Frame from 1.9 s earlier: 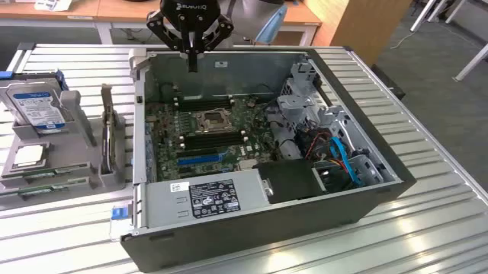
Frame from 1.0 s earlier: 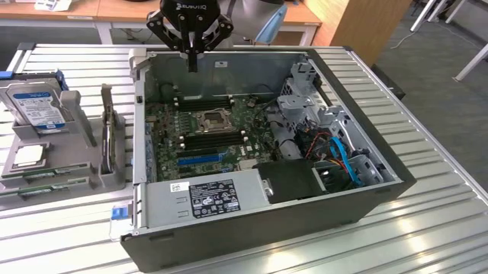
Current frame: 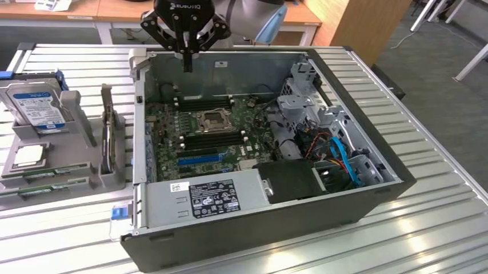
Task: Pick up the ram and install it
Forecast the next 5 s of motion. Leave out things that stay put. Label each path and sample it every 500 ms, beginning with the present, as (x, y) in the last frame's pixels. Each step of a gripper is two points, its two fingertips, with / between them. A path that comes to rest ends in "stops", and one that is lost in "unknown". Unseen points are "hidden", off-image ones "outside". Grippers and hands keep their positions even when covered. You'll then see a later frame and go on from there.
gripper: (187, 69)/(187, 69) (183, 69)/(183, 69) (178, 70)/(178, 70) (172, 70)/(172, 70) (166, 70)/(165, 70) (159, 70)/(158, 70) (151, 70)/(151, 70) (143, 70)/(143, 70) (135, 71)/(135, 71) (127, 71)/(127, 71) (119, 71)/(119, 71)

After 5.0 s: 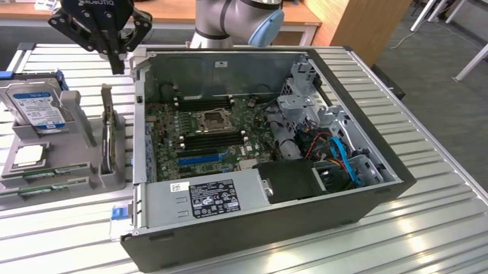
gripper: (119, 71)/(119, 71) (110, 71)/(110, 71) (101, 71)/(101, 71) (92, 72)/(91, 72) (82, 72)/(82, 72) (72, 72)/(72, 72) (62, 72)/(62, 72) (51, 73)/(51, 73) (39, 73)/(39, 73) (29, 73)/(29, 73) (20, 73)/(20, 73)

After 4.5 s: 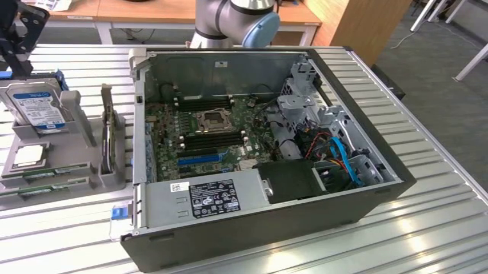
gripper: (29, 73)/(29, 73) (20, 73)/(20, 73) (11, 74)/(11, 74) (3, 74)/(3, 74) (1, 74)/(0, 74) (0, 74)/(0, 74) outside stops

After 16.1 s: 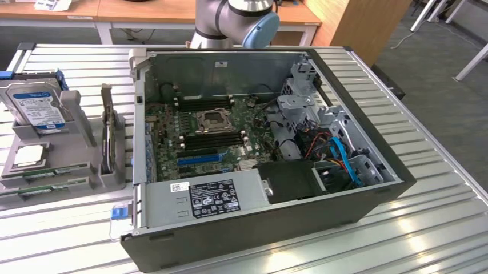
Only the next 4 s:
gripper: outside outside outside outside outside (1, 82)/(1, 82) stops

